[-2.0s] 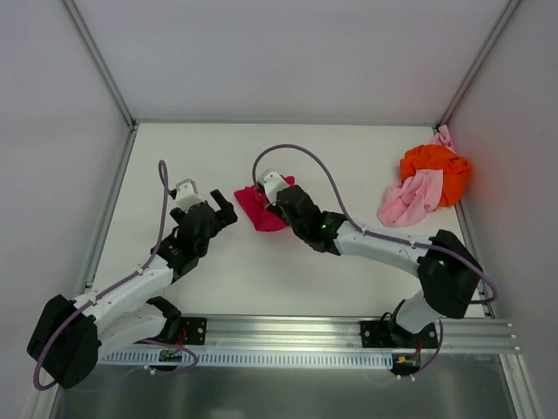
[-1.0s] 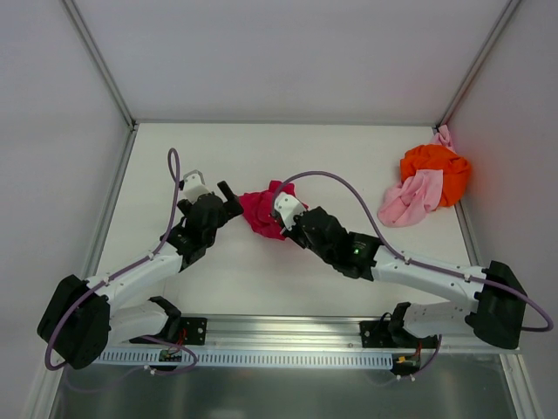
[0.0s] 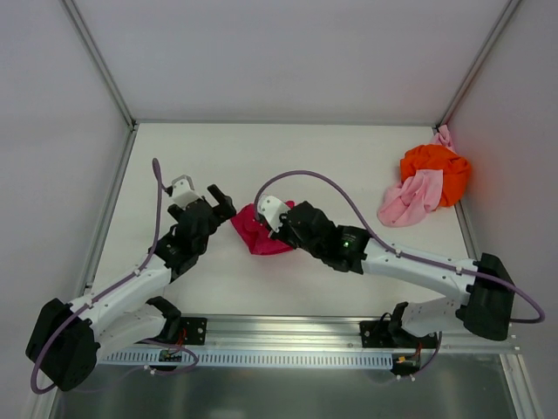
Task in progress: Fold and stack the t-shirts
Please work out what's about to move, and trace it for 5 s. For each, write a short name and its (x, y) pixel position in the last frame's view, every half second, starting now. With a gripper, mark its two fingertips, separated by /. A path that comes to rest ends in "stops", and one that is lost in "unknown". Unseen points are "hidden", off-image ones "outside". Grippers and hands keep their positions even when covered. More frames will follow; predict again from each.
left gripper: (211, 186)/(168, 190) (209, 189)/(167, 193) (208, 189)/(165, 193) (207, 189)/(165, 194) (207, 189)/(165, 194) (208, 191)/(167, 196) (217, 193)/(181, 197) (241, 193)/(219, 197) (263, 200)/(237, 189) (274, 204)/(244, 183) (271, 203)/(240, 182)
right gripper: (266, 227)/(269, 223) (265, 218)/(269, 217) (255, 208)/(269, 218) (252, 198)/(274, 216) (248, 189)/(272, 209) (259, 187)/(290, 181) (276, 190)/(314, 162) (291, 200)/(332, 178) (303, 199)/(347, 183) (312, 199)/(359, 187) (319, 198)/(368, 188)

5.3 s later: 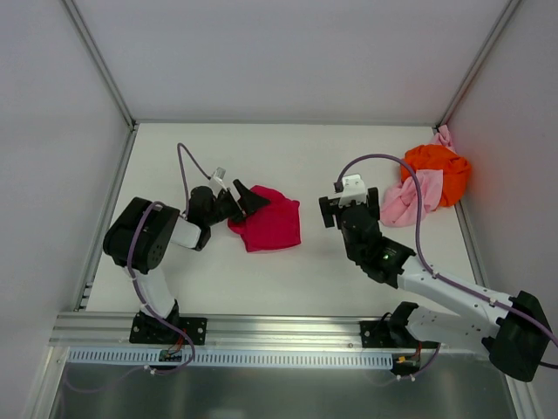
crimson t-shirt: (266, 219) (267, 219) (267, 219) (267, 219) (267, 219) (269, 219) (276, 218) (284, 220) (278, 218) (270, 206) (252, 184)
left gripper: (269, 203)/(237, 181) (264, 204)/(231, 181) (247, 207)/(221, 184) (244, 216)/(224, 189) (251, 213)/(230, 187) (256, 212)/(234, 187) (264, 210)/(245, 191) (265, 215)/(262, 212) (261, 209)/(258, 206) (254, 194)/(251, 190) (235, 173)/(233, 170)
right gripper: (323, 198)/(373, 189) (317, 201)/(365, 189) (314, 203)/(361, 189) (312, 203)/(360, 189) (310, 201)/(357, 187) (308, 202)/(354, 187) (307, 202)/(353, 186) (307, 202)/(353, 186) (306, 203)/(351, 187) (304, 213)/(350, 195) (294, 245)/(337, 221)

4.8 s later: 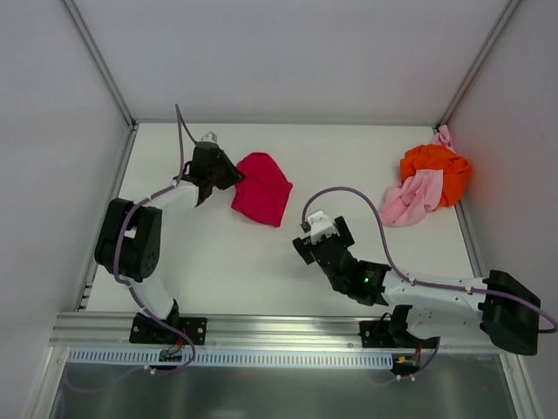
crimson t-shirt: (262, 189) (231, 172) (208, 164) (189, 162) (177, 165) (174, 165) (173, 165) (173, 165) (173, 165) (171, 164) (166, 164)
left gripper: (244, 179)/(242, 175) (214, 160)/(213, 157) (189, 154)/(186, 150) (170, 153)/(168, 149) (157, 159)/(155, 154) (138, 183)/(164, 152) (169, 177)/(182, 147) (201, 171)/(200, 142) (233, 165)/(219, 137) (231, 169)/(216, 142) (195, 192)/(217, 165)
right gripper: (296, 240)/(339, 217) (291, 255)/(333, 230) (291, 266)/(332, 239) (280, 285)/(315, 253) (278, 289)/(313, 256) (274, 292)/(306, 259) (268, 292)/(302, 258) (263, 292)/(298, 257) (258, 292)/(293, 256) stops

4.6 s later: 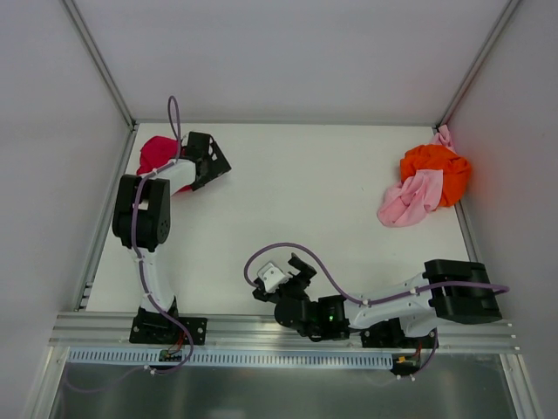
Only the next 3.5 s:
left gripper: (229, 169)/(214, 143) (186, 199)/(218, 171) (211, 177)/(220, 149) (236, 153)/(219, 125) (218, 157)/(199, 128) (214, 156)/(194, 129) (218, 160)/(196, 136) (230, 176)/(203, 158)
right gripper: (255, 292)/(291, 256) (255, 293)/(292, 257) (256, 295)/(293, 260) (257, 295)/(294, 263) (262, 292)/(301, 258) (262, 292)/(302, 258) (256, 292)/(300, 260) (264, 265)/(316, 247)

